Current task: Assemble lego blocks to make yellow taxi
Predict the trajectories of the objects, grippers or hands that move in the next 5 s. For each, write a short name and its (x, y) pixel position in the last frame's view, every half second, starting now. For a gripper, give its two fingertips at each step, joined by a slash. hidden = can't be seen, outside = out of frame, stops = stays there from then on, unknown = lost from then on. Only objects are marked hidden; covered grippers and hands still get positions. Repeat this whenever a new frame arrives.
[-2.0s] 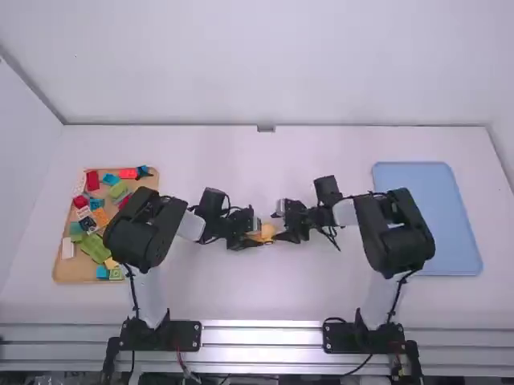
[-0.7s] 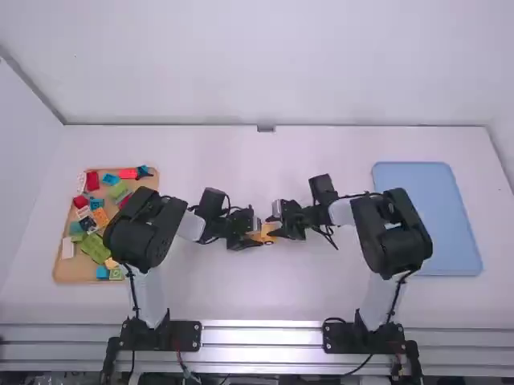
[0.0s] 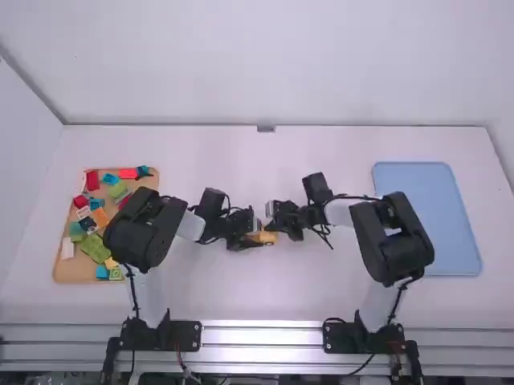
robot's right gripper: (265, 230)/(265, 230) (270, 226)/(270, 210) (271, 235)/(271, 218) (267, 239)/(267, 227) (268, 238)/(269, 229) (269, 240)/(269, 226) (268, 240)/(268, 226) (267, 241)/(267, 230) (269, 237)/(269, 230) (269, 235)/(268, 227) (269, 234)/(268, 226)

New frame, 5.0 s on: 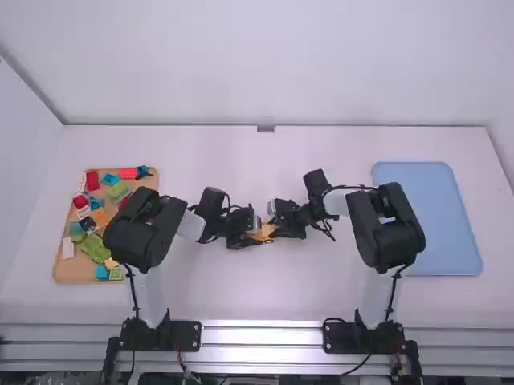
robot's right gripper: (269, 234)/(268, 226) (268, 231)/(267, 222) (270, 233)/(269, 225) (271, 237)/(271, 228) (270, 235)/(270, 226) (271, 237)/(272, 224) (277, 232)/(278, 217) (275, 228)/(275, 228) (282, 232)/(282, 221) (274, 239)/(274, 224) (275, 236)/(275, 228)

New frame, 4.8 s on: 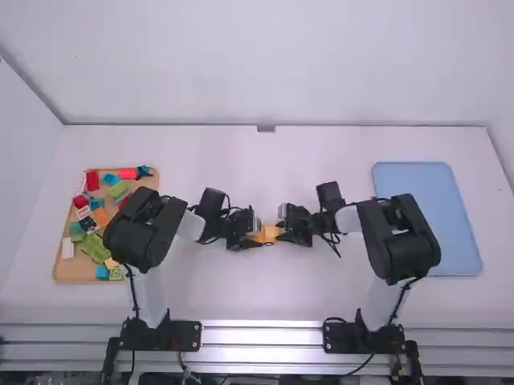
robot's right gripper: (275, 237)/(276, 227) (275, 233)/(275, 225) (272, 233)/(272, 225) (269, 235)/(270, 227) (271, 235)/(272, 227) (273, 221)/(274, 209) (267, 228)/(267, 228) (272, 231)/(272, 231) (271, 223)/(271, 223) (266, 235)/(266, 235) (264, 232)/(264, 232)

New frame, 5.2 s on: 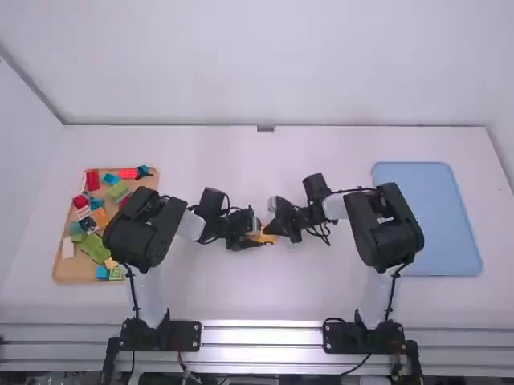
robot's left gripper: (261, 227)/(261, 244) (261, 225)/(262, 242) (260, 214)/(262, 242) (233, 190)/(240, 220) (194, 176)/(220, 194) (176, 186)/(209, 186) (140, 197)/(168, 177) (123, 215)/(148, 188) (121, 252)/(117, 219) (104, 255)/(103, 222) (108, 253)/(106, 222)
robot's right gripper: (265, 232)/(265, 232) (286, 199)/(286, 196) (285, 200)/(299, 175) (283, 183)/(300, 158) (283, 168)/(302, 142) stops

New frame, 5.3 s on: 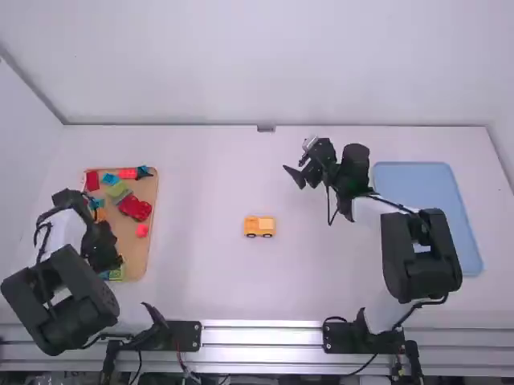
green square lego brick: (116, 274) (116, 274) (116, 274) (120, 274) (126, 273) (130, 273) (130, 273) (130, 273) hidden hidden hidden
robot's left gripper: (117, 268)/(108, 245) (117, 263)/(107, 233) (106, 262)/(100, 234) (114, 267)/(110, 244) (117, 266)/(113, 247) (119, 269)/(114, 253) (118, 266)/(114, 259) (117, 248)/(114, 240) (165, 208)/(169, 200) (207, 210)/(213, 203) (209, 207)/(216, 211)
robot's right gripper: (284, 165)/(305, 141) (284, 166)/(305, 141) (284, 165)/(305, 141) (278, 167)/(298, 141) (277, 167)/(297, 141) (277, 167)/(297, 141) (277, 167)/(297, 142) (278, 168)/(297, 143) (278, 173)/(297, 147) (278, 173)/(297, 147) (282, 170)/(302, 145)

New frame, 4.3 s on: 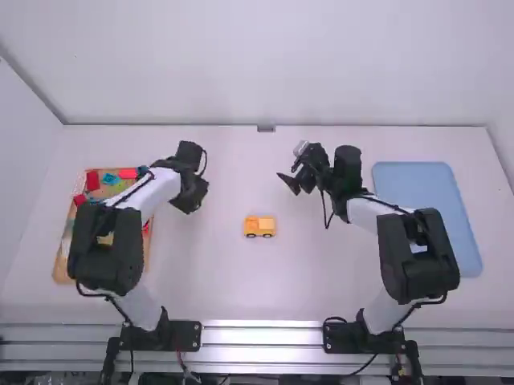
robot's left gripper: (193, 204)/(198, 197) (210, 205)/(219, 203) (219, 209)/(220, 217) (231, 217)/(229, 225) (231, 221)/(230, 229) (227, 214)/(226, 241) (226, 187)/(234, 212) (228, 190)/(239, 212) (229, 195)/(241, 215) (225, 207)/(231, 233) (219, 210)/(227, 236)
robot's right gripper: (278, 173)/(297, 147) (279, 173)/(297, 147) (287, 167)/(308, 143) (283, 166)/(303, 142) (283, 166)/(304, 142) (283, 167)/(304, 143) (283, 170)/(304, 146) (286, 168)/(307, 144) (274, 175)/(292, 148) stops

